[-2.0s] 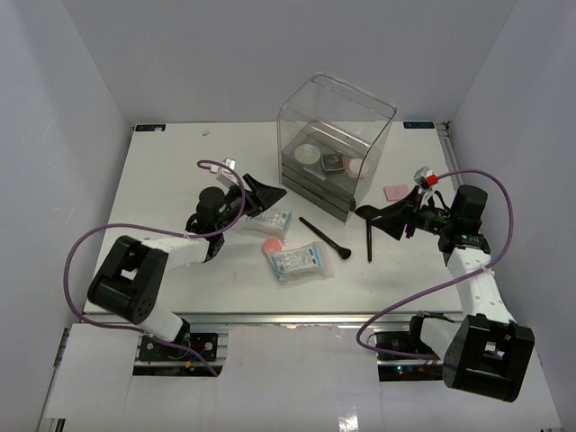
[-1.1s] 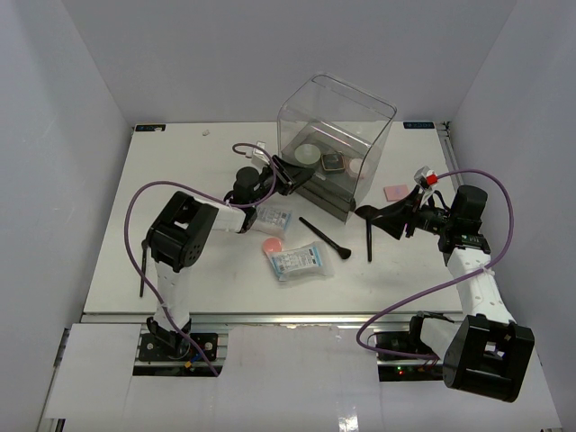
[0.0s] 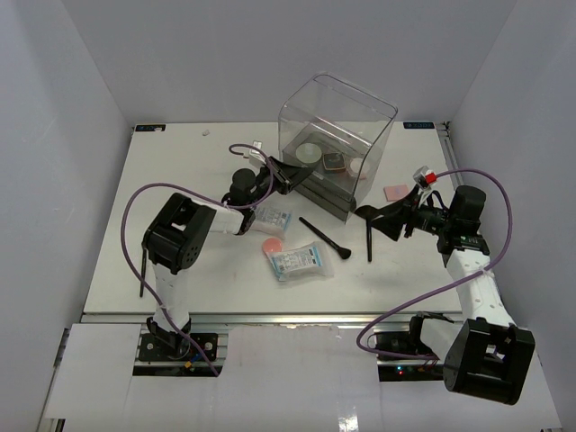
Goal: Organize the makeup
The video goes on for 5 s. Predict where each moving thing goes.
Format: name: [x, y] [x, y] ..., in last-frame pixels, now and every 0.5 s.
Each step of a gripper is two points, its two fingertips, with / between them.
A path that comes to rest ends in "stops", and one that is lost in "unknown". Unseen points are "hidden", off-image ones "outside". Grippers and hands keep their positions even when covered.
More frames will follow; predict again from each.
robot's left gripper: [311, 171]/[312, 170] [307, 170]/[308, 169] [306, 163]/[306, 162] [306, 163]/[306, 162] [285, 158]/[292, 153] [245, 210]/[264, 207] [247, 250]/[273, 251] [257, 242]/[283, 244] [266, 236]/[292, 237] [268, 234]/[292, 236] [250, 239]/[276, 241]
robot's right gripper: [369, 221]/[377, 210] [356, 205]/[367, 195] [344, 191]/[355, 184] [338, 178]/[340, 177] [338, 173]/[338, 173] stops

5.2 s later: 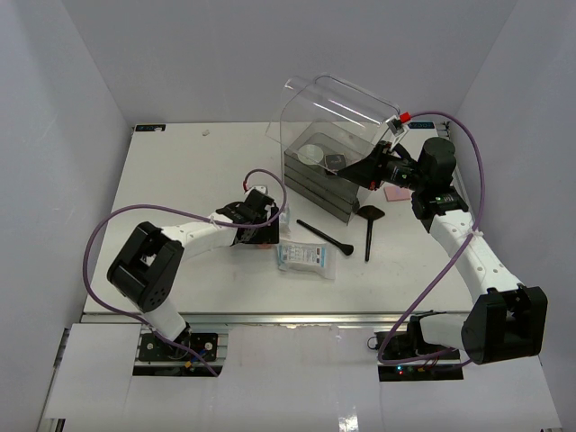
round pink puff: [265, 242] [263, 242] [263, 243] [281, 220] [308, 180] [318, 155] [325, 165] [336, 178] [346, 188] stops
robot's left gripper: [247, 238]/[273, 238] [253, 239]/[276, 240] [254, 239]/[272, 239] [277, 216]/[292, 216] [305, 181]/[316, 183] [313, 156]/[325, 159] [314, 148]/[327, 150] [309, 152]/[330, 155] [290, 175]/[311, 179] [288, 153]/[309, 156] [290, 150]/[311, 153]

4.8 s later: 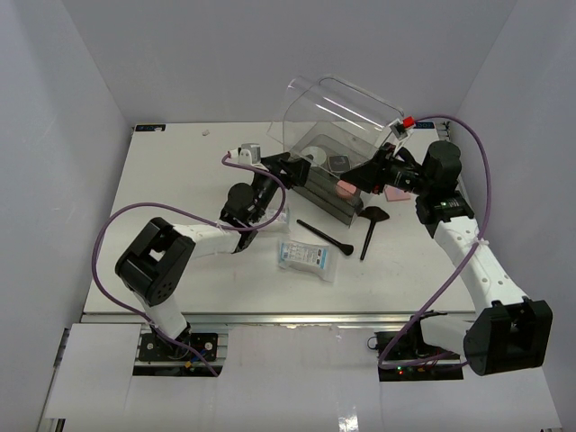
square pink sponge: [396, 193] [396, 193] [396, 193] [396, 193] [396, 193] [398, 193] [400, 194] [403, 200] [393, 212] [358, 238] hidden
robot's left gripper: [289, 152]/[311, 155] [288, 149]/[309, 151] [282, 144]/[303, 146] [283, 144]/[303, 146] [283, 145]/[303, 146] [284, 145]/[303, 146] [284, 145]/[303, 146] [284, 146]/[303, 147] [285, 143]/[305, 143] [287, 136]/[307, 136] [286, 120]/[308, 119]
robot's right gripper: [341, 175]/[343, 173] [356, 200]/[368, 185] [385, 208]/[408, 201] [392, 199]/[416, 196] [388, 197]/[412, 194] [385, 195]/[409, 193] [386, 195]/[407, 193] [393, 205]/[415, 204] [391, 221]/[409, 204] [347, 256]/[345, 228] [328, 229]/[323, 203]

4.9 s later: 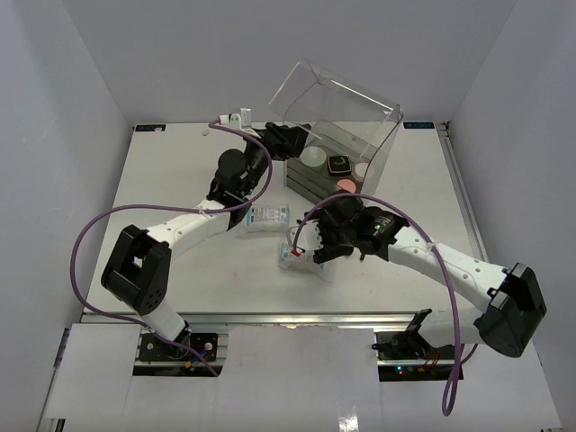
robot's left gripper: [286, 125]/[307, 124] [287, 117]/[309, 115] [287, 116]/[309, 114] [288, 117]/[310, 116] [288, 117]/[310, 116] [287, 119]/[309, 117] [283, 149]/[304, 147] [277, 180]/[297, 176] [294, 198]/[306, 194] [309, 190]/[316, 186] [314, 183]/[316, 182]
robot's right gripper: [328, 242]/[323, 217] [326, 195]/[323, 171] [338, 173]/[333, 150] [346, 169]/[340, 144] [332, 176]/[326, 149] [330, 226]/[328, 193] [340, 250]/[339, 213] [342, 218]/[354, 183] [353, 190]/[363, 165] [355, 210]/[360, 190] [356, 209]/[361, 190]

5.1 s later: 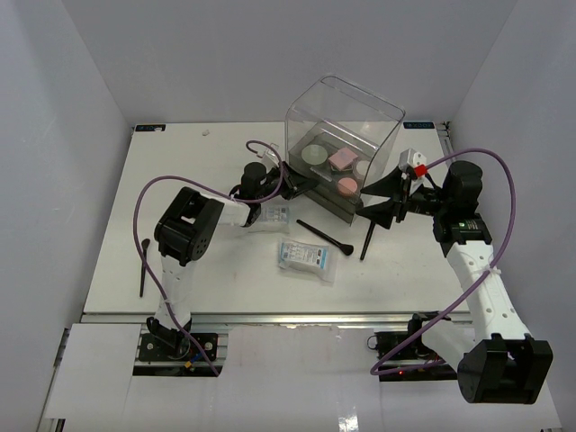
black fan brush: [370, 230] [370, 230] [370, 230] [370, 230] [370, 230] [371, 230] [376, 230] [391, 228] [372, 239] [324, 220] [312, 197]
robot's left gripper: [315, 183]/[316, 182] [304, 193]/[305, 192] [293, 204]/[298, 200] [263, 196]/[280, 196] [211, 196]/[239, 200] [200, 206]/[230, 210] [198, 207]/[228, 210] [197, 208]/[227, 211] [197, 208]/[227, 211] [198, 211]/[228, 212] [203, 219]/[232, 220]
robot's right gripper: [356, 209]/[361, 190] [356, 214]/[362, 195] [360, 225]/[372, 206] [371, 234]/[389, 229] [370, 238]/[387, 240] [365, 230]/[380, 232] [374, 229]/[380, 230] [392, 230]/[396, 231] [375, 240]/[377, 238] [329, 225]/[329, 221] [307, 193]/[309, 189]

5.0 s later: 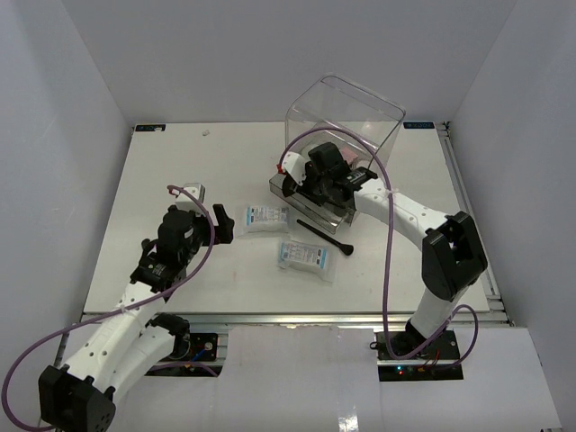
slim black makeup brush: [143, 267] [143, 267] [143, 267] [143, 267] [145, 267] [162, 259] [205, 235] [255, 204] [300, 178] [310, 191] [310, 191]
robot's left gripper: [203, 220]/[232, 220] [206, 226]/[234, 224] [155, 232]/[180, 215] [128, 256]/[151, 236] [135, 262]/[153, 247] [157, 248]/[160, 246] [193, 224]/[195, 223] [265, 190]/[266, 188] [289, 167]/[291, 163] [289, 173]/[298, 162] [247, 162]/[267, 164]
robot's right gripper: [308, 196]/[312, 188] [302, 216]/[306, 196] [321, 241]/[321, 223] [326, 244]/[325, 225] [338, 236]/[338, 218] [341, 234]/[342, 217] [346, 232]/[347, 215] [349, 230]/[351, 213] [354, 228]/[357, 211] [355, 229]/[358, 212] [353, 254]/[358, 237]

